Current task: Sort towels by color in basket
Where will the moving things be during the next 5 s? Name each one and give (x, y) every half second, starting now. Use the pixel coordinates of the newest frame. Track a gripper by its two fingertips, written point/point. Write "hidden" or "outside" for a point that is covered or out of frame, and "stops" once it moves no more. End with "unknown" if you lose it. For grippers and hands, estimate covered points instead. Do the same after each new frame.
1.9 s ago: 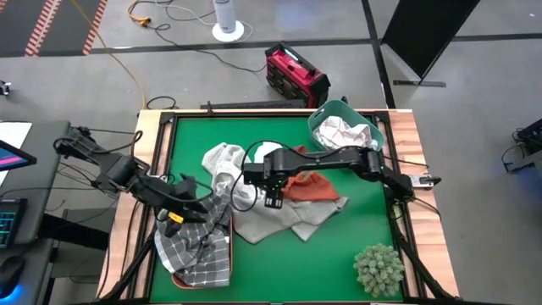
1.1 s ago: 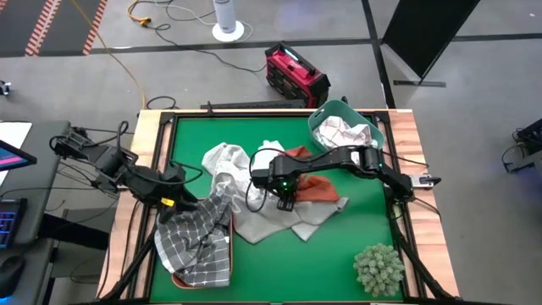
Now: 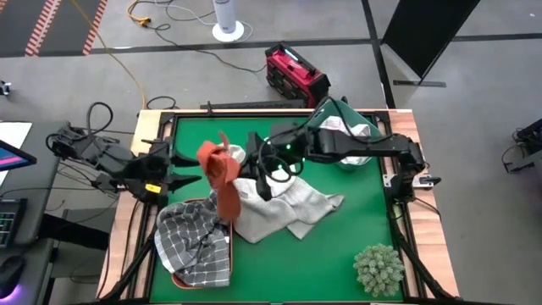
orange towel: (220, 174) (218, 193) (207, 206) (195, 219) (192, 227) (200, 228) (209, 229) (220, 236) (216, 233) (201, 228) (200, 226)
dark gray checkered towel: (196, 241) (196, 241) (196, 241) (196, 242) (199, 243) (204, 244) (209, 245) (210, 245) (208, 242) (194, 243) (192, 243)
terracotta basket: (201, 244) (201, 244) (201, 244) (201, 244) (203, 244) (207, 245) (212, 246) (213, 247) (211, 248) (200, 248) (199, 247)
robot's left gripper: (202, 166)/(202, 178) (218, 178)/(217, 198) (219, 182)/(219, 184) (180, 213)/(180, 213) (188, 231)/(188, 231) (202, 231)/(202, 231) (203, 232)/(203, 233) (220, 234)/(219, 237) (221, 226)/(218, 236) (201, 222)/(198, 236) (197, 230)/(193, 243)
robot's right gripper: (229, 173)/(229, 172) (212, 176)/(212, 176) (209, 178)/(209, 176) (241, 176)/(243, 160) (250, 164)/(257, 149) (246, 147)/(254, 135) (249, 156)/(257, 143) (256, 155)/(264, 141) (258, 158)/(266, 144) (259, 163)/(266, 149) (262, 151)/(270, 138)

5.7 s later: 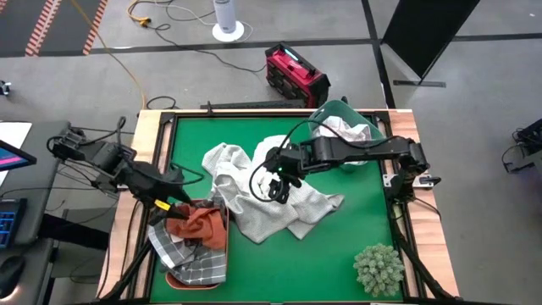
light gray towel: (257, 213) (257, 213) (257, 213) (257, 213) (257, 213) (257, 213) (257, 213) (264, 187) (282, 155) (341, 98) (354, 111)
robot's left gripper: (191, 206)/(187, 219) (201, 218)/(197, 233) (204, 221)/(201, 235) (199, 207)/(196, 220) (199, 178)/(199, 191) (193, 174)/(193, 186) (185, 164)/(186, 175) (184, 165)/(184, 175) (185, 159)/(185, 171) (187, 158)/(186, 170) (211, 165)/(210, 180)
robot's right gripper: (270, 185)/(275, 171) (268, 184)/(275, 170) (266, 182)/(273, 168) (262, 179)/(268, 165) (265, 187)/(270, 173) (238, 194)/(241, 180) (235, 193)/(236, 187) (243, 168)/(243, 168) (280, 117)/(281, 117) (355, 65)/(355, 65) (358, 78)/(358, 78)

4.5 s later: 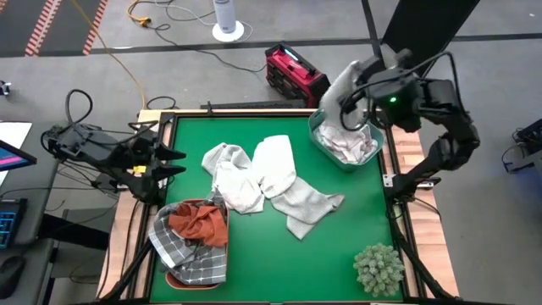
light gray towel: (341, 98) (354, 111) (336, 142) (337, 142) (338, 142) (340, 142) (340, 142) (340, 139) (346, 140) stops
robot's left gripper: (187, 158)/(186, 170) (211, 165)/(210, 180) (212, 160)/(209, 174) (201, 161)/(200, 172) (199, 160)/(199, 172) (201, 154)/(201, 164) (201, 157)/(201, 167) (202, 154)/(202, 163) (201, 154)/(202, 163) (198, 157)/(197, 166) (195, 155)/(193, 164)
robot's right gripper: (355, 65)/(355, 65) (358, 78)/(358, 78) (334, 110)/(334, 110) (331, 133)/(333, 132) (339, 123)/(351, 115) (320, 129)/(330, 119) (332, 134)/(342, 124) (328, 119)/(338, 110) (321, 144)/(329, 135) (326, 143)/(327, 141) (325, 135)/(327, 134)

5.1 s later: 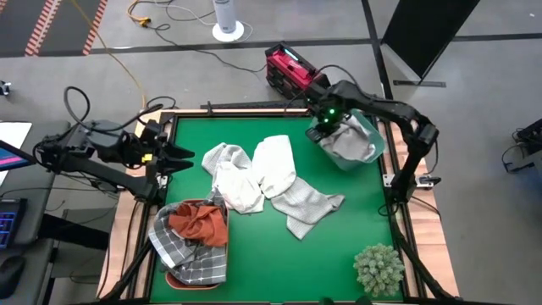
white towel: (239, 186) (239, 186) (239, 186) (239, 186) (239, 186) (239, 186) (239, 186) (239, 186) (243, 181) (280, 153) (326, 119)
robot's left gripper: (195, 155)/(193, 164) (194, 161)/(192, 169) (194, 161)/(192, 170) (194, 162)/(192, 171) (195, 161)/(193, 171) (204, 169)/(208, 181) (207, 149)/(212, 160) (194, 149)/(200, 158) (198, 151)/(202, 160) stops
robot's right gripper: (323, 137)/(325, 135) (319, 145)/(324, 141) (336, 144)/(339, 140) (337, 141)/(341, 135) (339, 130)/(347, 119) (290, 121)/(298, 111) (261, 171)/(265, 158) (245, 191)/(249, 180) (255, 186)/(255, 186) (280, 128)/(280, 128) (349, 93)/(349, 93)

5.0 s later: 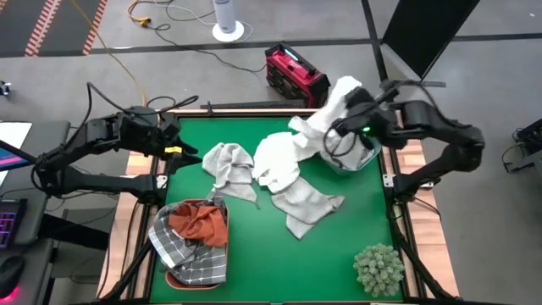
white towel: (326, 119) (339, 117) (328, 137) (331, 141) (333, 139) (335, 137) (335, 135) (335, 133) (336, 135) (340, 141) (340, 141)
white towel: (276, 162) (276, 162) (276, 162) (276, 162) (276, 162) (276, 162) (276, 162) (275, 162) (277, 155) (284, 139) (323, 132)
robot's left gripper: (198, 153)/(201, 161) (203, 151)/(205, 159) (207, 141)/(207, 151) (216, 132)/(219, 143) (234, 120)/(238, 131) (239, 123)/(241, 133) (225, 121)/(231, 128) (214, 122)/(221, 127) (204, 122)/(211, 128) (203, 115)/(210, 122) (208, 102)/(215, 109)
robot's right gripper: (349, 93)/(349, 93) (385, 58)/(385, 58) (340, 116)/(340, 116) (323, 142)/(323, 142) (318, 146)/(322, 142) (321, 132)/(330, 124) (292, 135)/(297, 124) (270, 171)/(270, 159) (260, 169)/(260, 169) (280, 131)/(280, 131) (357, 119)/(358, 118)

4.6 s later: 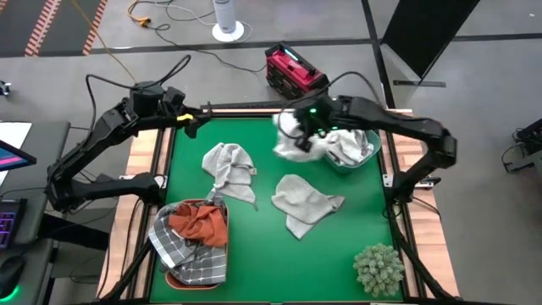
white towel: (298, 136) (327, 131) (340, 129) (343, 130) (344, 134) (344, 136) (345, 133) (342, 128) stops
light gray towel: (229, 171) (229, 171) (229, 171) (229, 171) (229, 171) (229, 171) (229, 171) (229, 171) (229, 171) (235, 173) (269, 164)
robot's left gripper: (203, 113)/(211, 119) (209, 104)/(216, 111) (209, 106)/(216, 113) (208, 106)/(215, 114) (201, 113)/(208, 121) (201, 113)/(208, 121) (203, 116)/(210, 123) (200, 132)/(204, 139) (186, 148)/(187, 156) (182, 151)/(183, 158) (183, 144)/(182, 154)
robot's right gripper: (291, 127)/(291, 127) (362, 113)/(363, 113) (384, 86)/(385, 86) (332, 122)/(333, 122) (330, 136)/(330, 135) (323, 146)/(329, 142) (320, 128)/(330, 120) (255, 152)/(263, 142) (236, 166)/(246, 157) (237, 169)/(239, 167) (271, 151)/(272, 151)

